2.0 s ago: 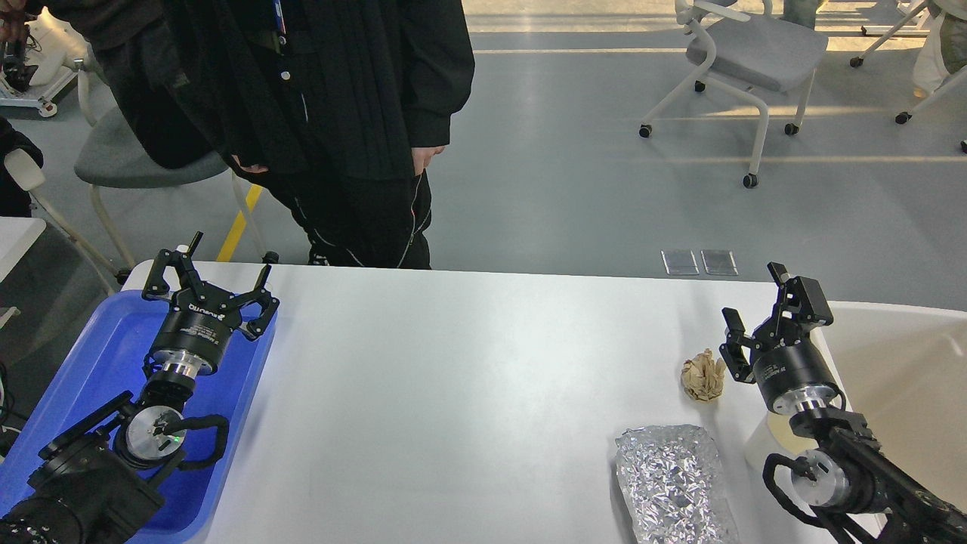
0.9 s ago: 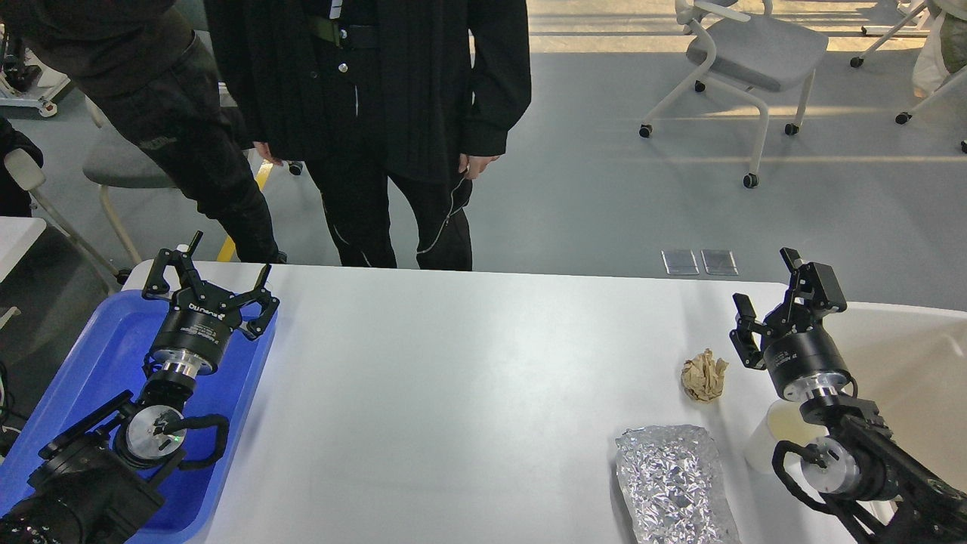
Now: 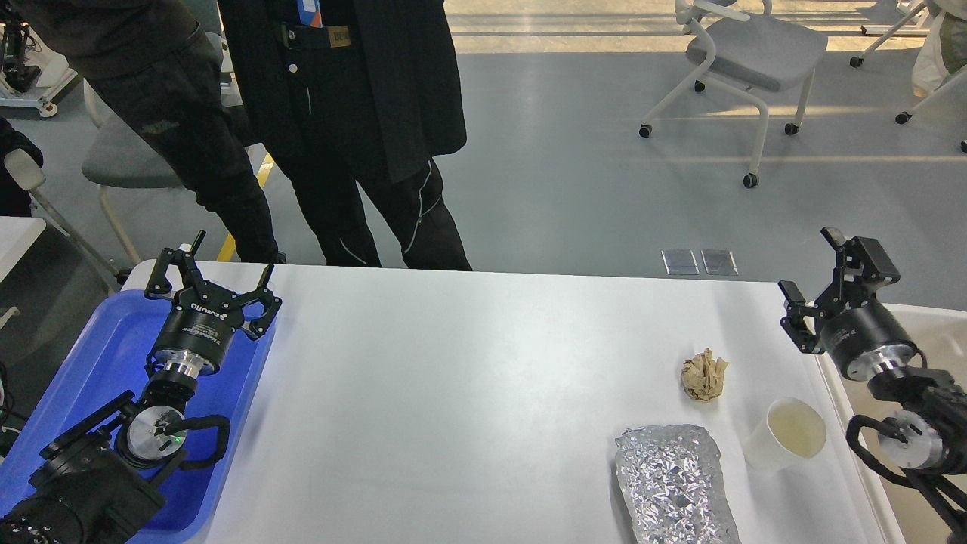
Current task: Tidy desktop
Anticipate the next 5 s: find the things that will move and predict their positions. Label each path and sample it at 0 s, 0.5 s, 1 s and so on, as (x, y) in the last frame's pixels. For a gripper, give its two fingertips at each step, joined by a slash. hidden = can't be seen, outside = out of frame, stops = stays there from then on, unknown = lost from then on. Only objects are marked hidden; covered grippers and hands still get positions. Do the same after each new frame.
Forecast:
white paper cup: (786, 435) (786, 435) (786, 435) (786, 435) (786, 435) (786, 436) (786, 436) (782, 417) (810, 371) (846, 303) (917, 272)
robot's right gripper: (843, 224)/(800, 272) (796, 209)/(787, 264) (752, 275)/(787, 305) (772, 335)/(821, 346) (785, 377)/(838, 383) (780, 399)/(833, 407) (793, 413)/(806, 415) (783, 406)/(783, 406) (810, 363)/(810, 363) (853, 274)/(853, 274) (938, 240)/(938, 240)

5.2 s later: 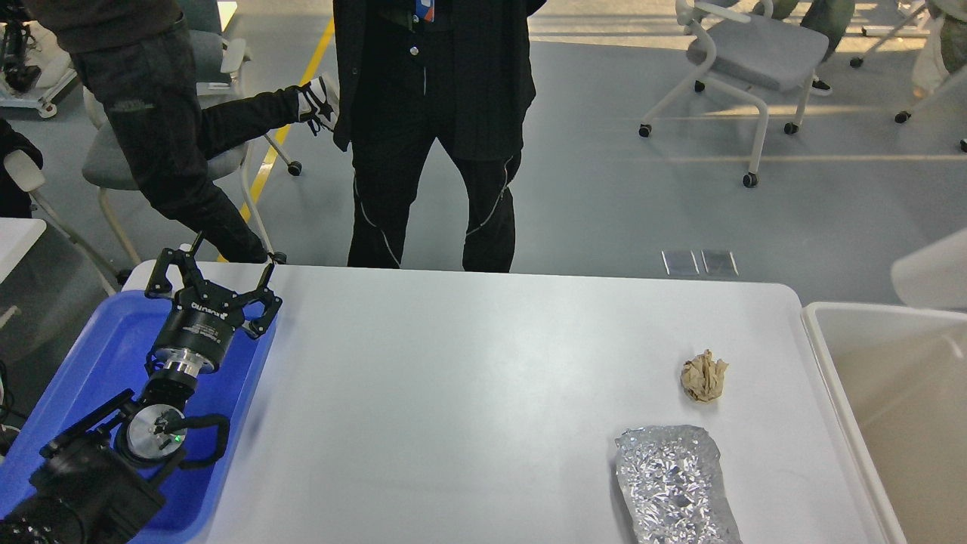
white paper cup: (947, 269) (965, 290) hidden hidden hidden (962, 432) hidden hidden hidden hidden hidden
robot's right gripper: outside outside outside outside outside outside outside outside outside outside/(914, 308) (925, 253)/(846, 284)

